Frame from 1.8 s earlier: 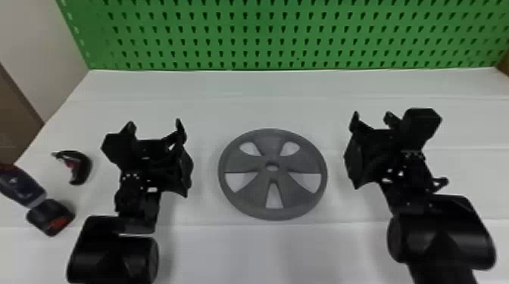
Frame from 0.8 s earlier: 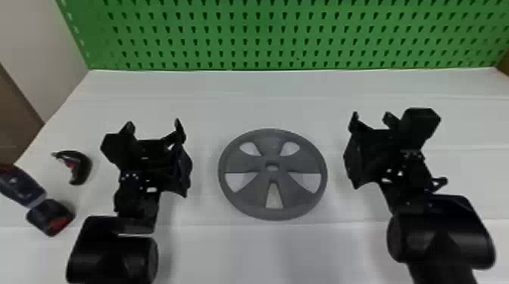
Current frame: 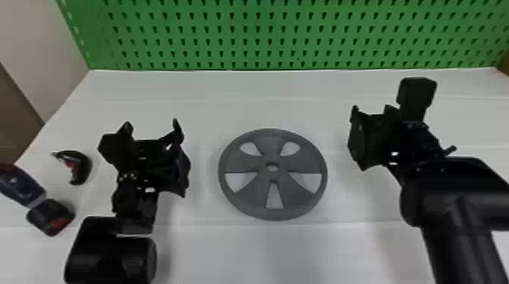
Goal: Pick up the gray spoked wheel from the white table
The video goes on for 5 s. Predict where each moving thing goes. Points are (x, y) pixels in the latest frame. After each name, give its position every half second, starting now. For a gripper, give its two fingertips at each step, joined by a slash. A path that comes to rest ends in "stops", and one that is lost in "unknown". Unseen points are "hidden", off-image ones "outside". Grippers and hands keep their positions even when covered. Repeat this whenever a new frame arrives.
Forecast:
robot's right gripper: (355, 107)/(383, 106) (355, 105)/(382, 104) (360, 115)/(388, 113) (358, 132)/(384, 131) (357, 142)/(383, 141) (360, 146)/(386, 144) (360, 148)/(385, 146) (341, 156)/(364, 152) (322, 165)/(344, 160) (320, 169)/(342, 163) (319, 171)/(341, 165)

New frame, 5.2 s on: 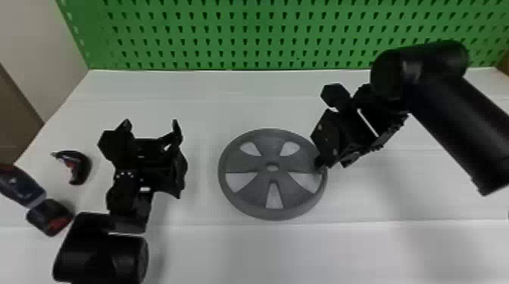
robot's left gripper: (131, 123)/(173, 122) (133, 124)/(175, 123) (135, 124)/(177, 124) (134, 126)/(176, 126) (132, 126)/(175, 126) (132, 122)/(175, 123) (132, 122)/(174, 123) (131, 122)/(174, 124) (128, 119)/(171, 120) (127, 111)/(171, 113) (123, 107)/(168, 108)
robot's right gripper: (319, 172)/(341, 166) (324, 172)/(346, 166) (321, 165)/(345, 159) (316, 159)/(341, 158) (315, 158)/(341, 160) (326, 156)/(351, 160) (315, 157)/(340, 161) (306, 160)/(331, 164) (305, 158)/(329, 163) (315, 155)/(339, 162) (316, 162)/(341, 166)

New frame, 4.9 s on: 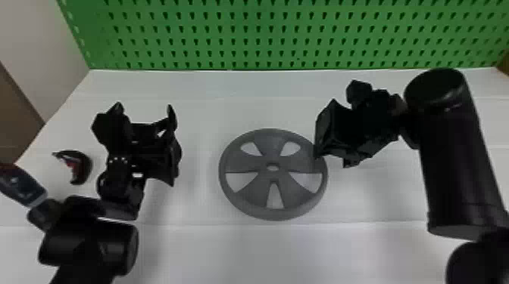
gray spoked wheel: (273, 173) (273, 173) (273, 173) (273, 173) (273, 173) (272, 174) (271, 179) (269, 182) (268, 179) (271, 165) (281, 133)
robot's right gripper: (318, 158)/(343, 163) (303, 169)/(328, 171) (306, 172)/(331, 174) (313, 171)/(338, 173) (314, 180)/(339, 183) (314, 181)/(339, 184) (314, 184)/(332, 186) (319, 184)/(323, 184) (318, 184)/(322, 184) (320, 171)/(324, 172) (339, 129)/(343, 130)

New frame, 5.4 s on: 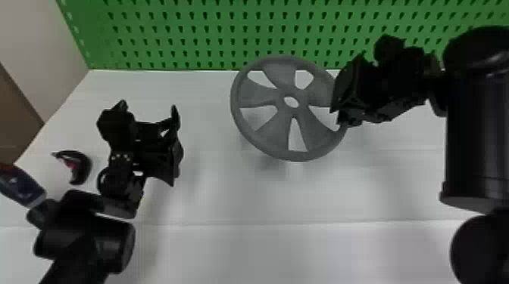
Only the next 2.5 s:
gray spoked wheel: (289, 107) (291, 108) (292, 104) (295, 79) (299, 74) (302, 69)
robot's left gripper: (125, 104)/(170, 108) (126, 104)/(171, 108) (126, 100)/(172, 103) (124, 89)/(171, 90) (126, 91)/(172, 88) (129, 94)/(174, 92)
robot's right gripper: (340, 120)/(344, 121) (340, 122)/(344, 124) (341, 122)/(345, 123) (343, 91)/(347, 92) (360, 72)/(364, 72) (359, 67)/(364, 67)

